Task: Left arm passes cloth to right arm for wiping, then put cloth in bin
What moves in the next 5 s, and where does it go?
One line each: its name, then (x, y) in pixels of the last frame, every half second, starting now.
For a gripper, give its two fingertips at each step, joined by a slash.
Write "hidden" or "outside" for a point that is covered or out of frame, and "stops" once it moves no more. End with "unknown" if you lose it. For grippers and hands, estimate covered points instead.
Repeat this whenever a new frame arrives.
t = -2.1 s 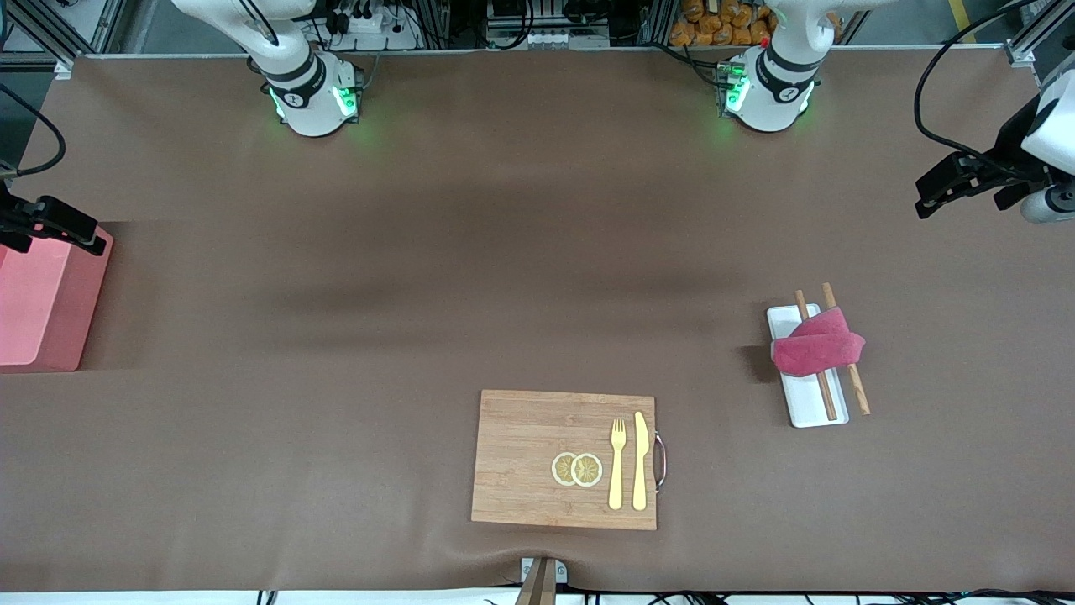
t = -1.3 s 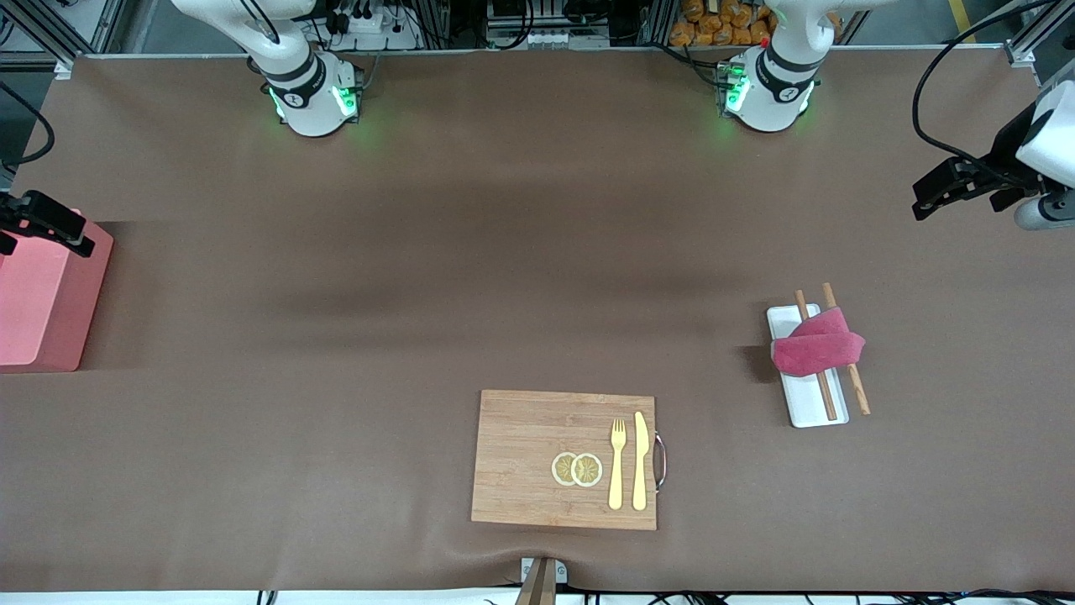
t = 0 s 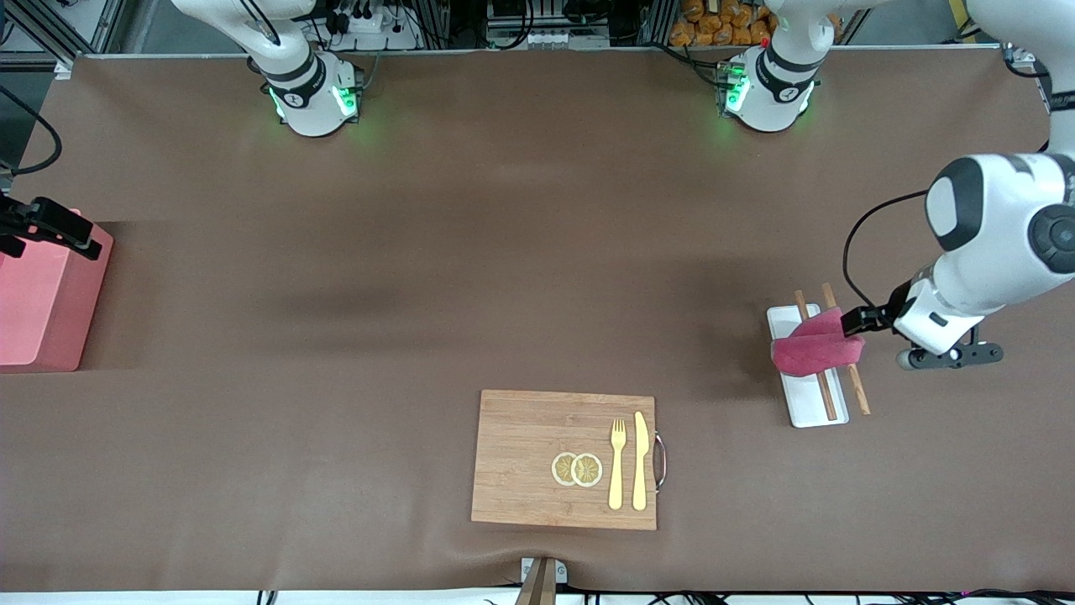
pink cloth: (818, 344) (818, 344) (818, 344) (818, 344) (807, 341) (731, 324) (572, 293) (489, 284) (472, 277) stops
robot's left gripper: (848, 331)/(895, 327) (838, 344)/(875, 340) (836, 344)/(868, 341) (843, 344)/(851, 343) (841, 346)/(844, 346) (753, 318)/(756, 318) (584, 276)/(588, 275) (499, 273)/(502, 271) (489, 266)/(492, 264) (483, 259)/(486, 258) (481, 260)/(487, 257)
robot's right gripper: (25, 251)/(95, 253) (32, 253)/(101, 255) (38, 250)/(106, 254) (42, 249)/(110, 253) (46, 246)/(111, 254) (125, 219)/(174, 243) (239, 217)/(280, 254) (332, 248)/(357, 297) (401, 272)/(414, 326) (455, 256)/(471, 308) (477, 276)/(482, 293)

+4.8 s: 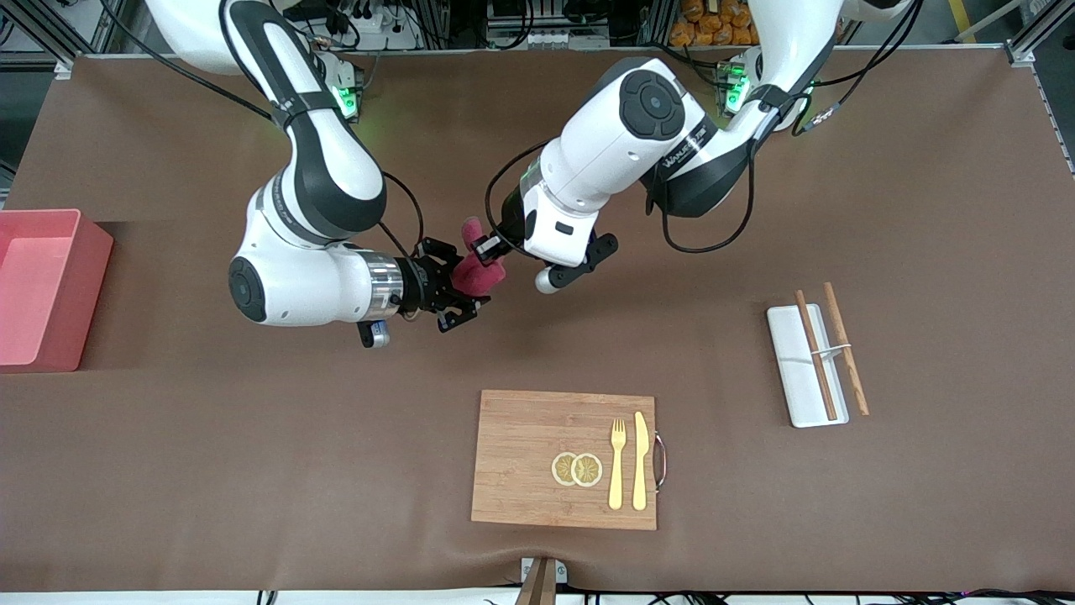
pink cloth: (475, 267) (468, 286) (389, 328) (341, 358) (255, 367) (116, 385) (168, 419) (308, 414) (365, 375) (335, 343) (194, 324)
robot's left gripper: (483, 259)/(486, 258) (479, 272)/(506, 254) (586, 302)/(626, 268) (715, 289)/(769, 261) (841, 276)/(905, 258) (922, 256)/(992, 244) (925, 252)/(996, 243) (919, 252)/(990, 244) (914, 257)/(983, 249) (901, 257)/(969, 250) (890, 261)/(958, 254)
robot's right gripper: (476, 266)/(487, 298) (467, 293)/(467, 295) (388, 339)/(389, 340) (320, 379)/(321, 380) (222, 391)/(224, 391) (79, 405)/(81, 404) (158, 424)/(160, 424) (322, 405)/(324, 405) (439, 367)/(441, 368) (328, 361)/(330, 361) (145, 361)/(147, 360)

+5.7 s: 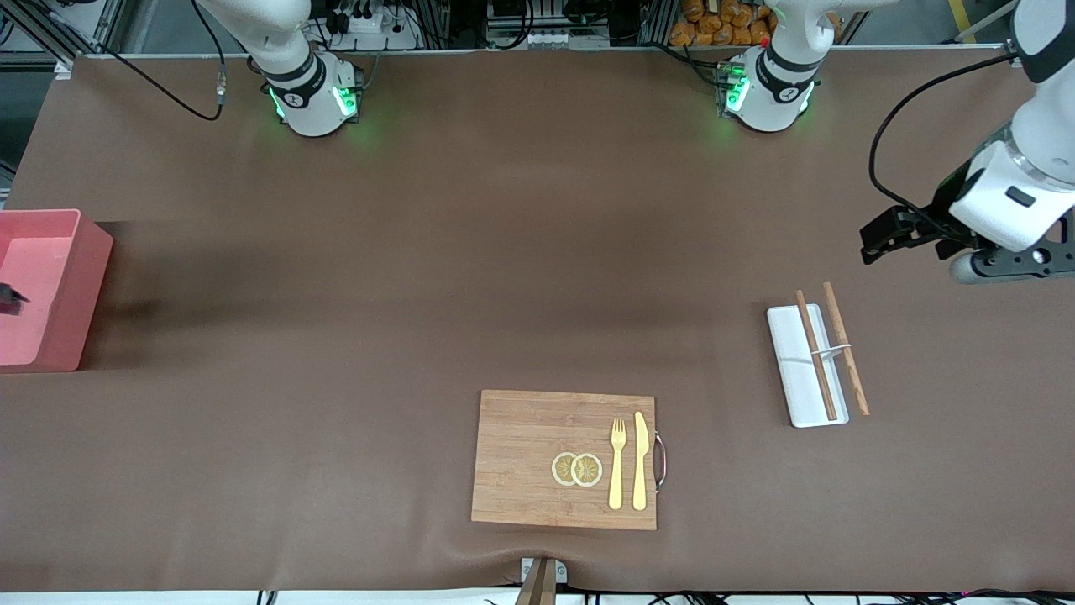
pink cloth: (7, 299) (20, 301) (32, 302) stops
robot's left gripper: (866, 258)/(935, 253) (861, 256)/(930, 252) (864, 257)/(932, 252) (866, 258)/(933, 251) (866, 258)/(934, 251) (866, 256)/(934, 248) (870, 251)/(938, 244) (870, 247)/(939, 239) (869, 238)/(938, 230) (890, 235)/(959, 225) (894, 231)/(964, 221)
robot's right gripper: outside outside outside outside (7, 333)/(69, 319) (60, 328)/(119, 319) (56, 295)/(118, 292) (29, 245)/(93, 244) (29, 243)/(96, 239) (14, 245)/(84, 241) (13, 245)/(84, 241)

